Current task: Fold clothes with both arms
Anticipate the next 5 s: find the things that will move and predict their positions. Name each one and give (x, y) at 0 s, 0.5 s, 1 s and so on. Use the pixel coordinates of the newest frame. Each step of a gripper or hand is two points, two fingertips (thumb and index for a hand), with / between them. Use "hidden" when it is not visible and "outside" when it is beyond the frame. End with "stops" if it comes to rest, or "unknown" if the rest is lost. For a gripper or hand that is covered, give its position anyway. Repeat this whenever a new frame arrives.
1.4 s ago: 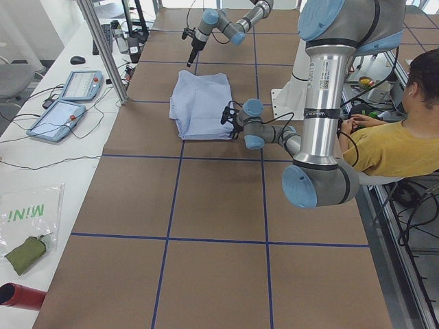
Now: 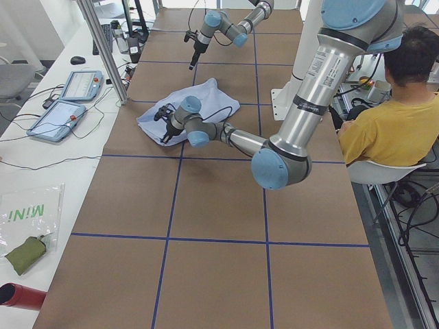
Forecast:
light blue shirt: (189, 112) (184, 114) (179, 116) stops
human hand on the left: (350, 123)/(353, 121) (349, 123)/(352, 121) (349, 123)/(351, 121) (351, 122)/(353, 120) (355, 121)/(355, 117) (358, 118)/(359, 114) (360, 115)/(362, 111) (361, 112)/(366, 109) (362, 113)/(367, 110) (360, 115)/(364, 112) (356, 118)/(359, 114)
human hand on the right: outside outside outside outside outside (369, 107)/(367, 103) (371, 107)/(368, 104) (372, 108)/(368, 106) (373, 109)/(369, 107) (369, 112)/(365, 110) (363, 116)/(359, 113)
robot's left gripper: (158, 142)/(159, 141) (137, 130)/(137, 129) (135, 135)/(143, 128) (140, 138)/(151, 128) (141, 139)/(152, 129) (142, 139)/(153, 129) (142, 140)/(153, 130) (142, 140)/(153, 130) (145, 136)/(156, 125) (180, 126)/(187, 112) (214, 127)/(217, 112)
robot's right gripper: (190, 70)/(193, 63) (191, 71)/(194, 64) (196, 77)/(200, 71) (205, 85)/(213, 79) (214, 91)/(222, 86) (214, 97)/(222, 91) (213, 97)/(220, 93) (215, 96)/(216, 96) stops

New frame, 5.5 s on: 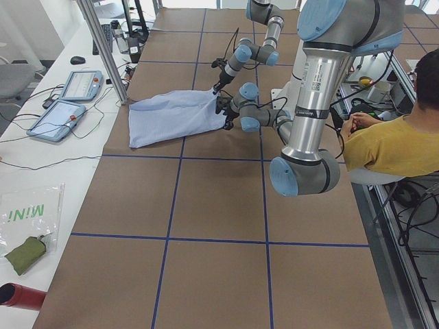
light blue shirt: (177, 117) (177, 116) (178, 116) (178, 115) (199, 109) (214, 106) (215, 107) (212, 108) (208, 110) (201, 111) (198, 112)
robot's left gripper: (225, 128)/(226, 116) (228, 126)/(229, 116) (228, 123)/(228, 119) (230, 109)/(230, 109) (245, 88)/(245, 88) (258, 76)/(258, 75) (238, 85)/(238, 85) (209, 88)/(209, 88) (187, 100)/(187, 100) (172, 117)/(172, 117) (169, 120)/(173, 114)
robot's right gripper: (214, 94)/(214, 94) (214, 94)/(214, 94) (214, 94)/(214, 94) (218, 89)/(218, 89) (242, 77)/(242, 77) (257, 62)/(258, 62) (235, 69)/(235, 69) (214, 71)/(214, 71) (194, 84)/(194, 84) (185, 90)/(185, 90) (181, 90)/(185, 86)

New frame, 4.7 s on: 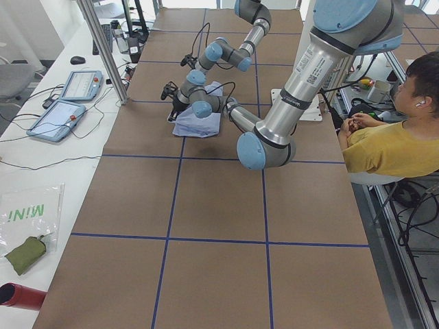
robot's left gripper: (170, 121)/(170, 120) (174, 120)/(180, 110) (194, 119)/(204, 107) (182, 143)/(199, 134) (167, 202)/(189, 191) (183, 246)/(202, 228) (198, 255)/(213, 233) (202, 250)/(215, 227) (202, 245)/(213, 221) (200, 245)/(207, 220) (199, 243)/(203, 217)
robot's right gripper: (184, 91)/(185, 90) (182, 86)/(187, 79) (196, 53)/(199, 44) (205, 19)/(203, 11) (222, 2)/outside (232, 4)/outside (234, 5)/outside stops

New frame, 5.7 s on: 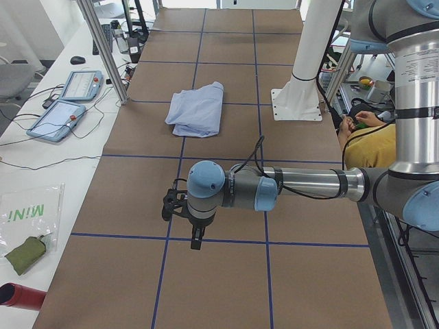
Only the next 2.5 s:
human hand on the right: (361, 120)/(356, 115) (364, 120)/(363, 113) (367, 121)/(370, 111) (369, 121)/(368, 111) (368, 118)/(363, 111) (367, 114)/(365, 109)

